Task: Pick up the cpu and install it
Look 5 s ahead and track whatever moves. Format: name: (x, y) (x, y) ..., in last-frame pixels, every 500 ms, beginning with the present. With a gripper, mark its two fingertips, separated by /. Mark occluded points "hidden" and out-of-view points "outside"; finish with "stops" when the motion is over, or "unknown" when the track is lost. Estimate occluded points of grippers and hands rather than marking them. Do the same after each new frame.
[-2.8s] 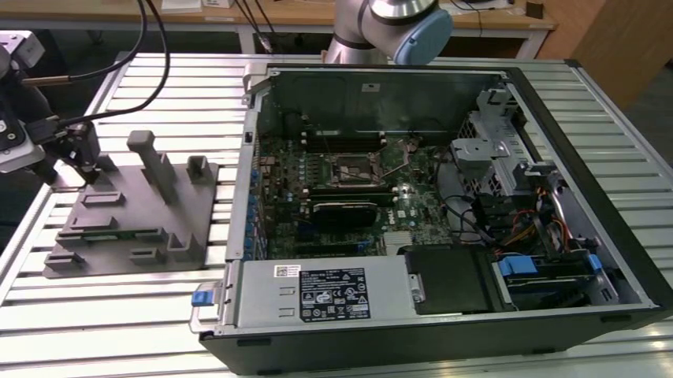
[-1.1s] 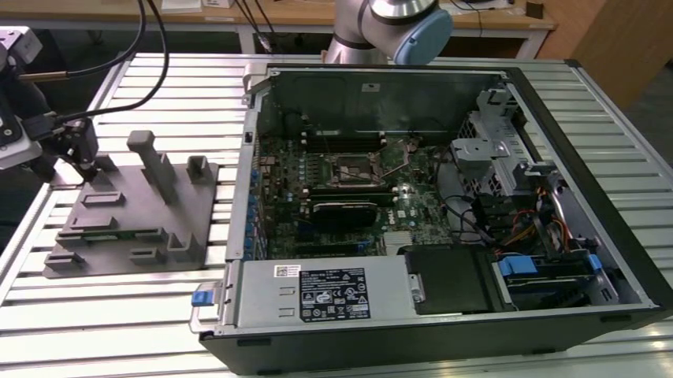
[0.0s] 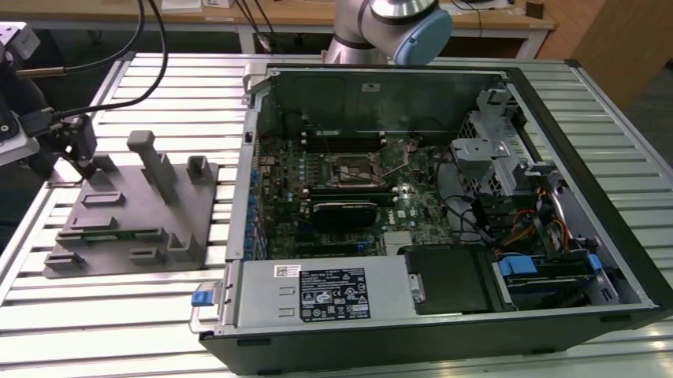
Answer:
square silver CPU: (66, 173) (65, 172) (64, 171) (63, 170) (61, 169) (60, 167) (59, 166) (57, 164) (56, 163) (52, 158) (48, 154)
gripper: (94, 182)/(62, 183) (93, 180)/(61, 181) (93, 179)/(60, 180) (92, 178)/(59, 179) (91, 177)/(58, 178) (90, 175)/(57, 177) (89, 174)/(56, 176) (88, 173)/(55, 174) (87, 171)/(53, 172) (84, 168)/(50, 169) (81, 163)/(46, 165)

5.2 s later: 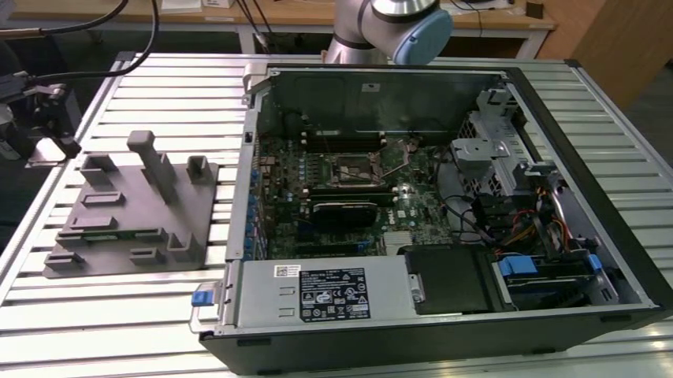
square silver CPU: (47, 153) (45, 151) (43, 149) (41, 146) (38, 143) (35, 140) (32, 136) (28, 132) (22, 124) (17, 117) (13, 111)
gripper: (80, 162)/(45, 163) (78, 160)/(43, 161) (77, 158)/(41, 159) (76, 157)/(40, 158) (75, 155)/(39, 157) (74, 153)/(38, 154) (70, 148)/(34, 150) (65, 142)/(28, 143) (61, 135)/(23, 136) (56, 128)/(17, 129) (52, 123)/(13, 124)

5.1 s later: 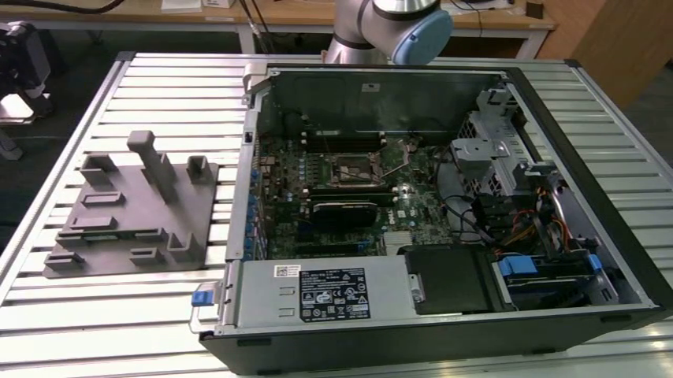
square silver CPU: (13, 110) (13, 107) (16, 105) (24, 105) (32, 105) (40, 105) (48, 105) (55, 105) (60, 105) (66, 105) (72, 105)
gripper: (51, 122)/(12, 123) (49, 119)/(9, 120) (55, 118)/(15, 119) (63, 118)/(23, 119) (70, 118)/(30, 119) (78, 118)/(39, 119) (85, 118)/(46, 119) (91, 118)/(51, 119) (96, 118)/(57, 119) (101, 118)/(62, 119) (108, 118)/(69, 119)

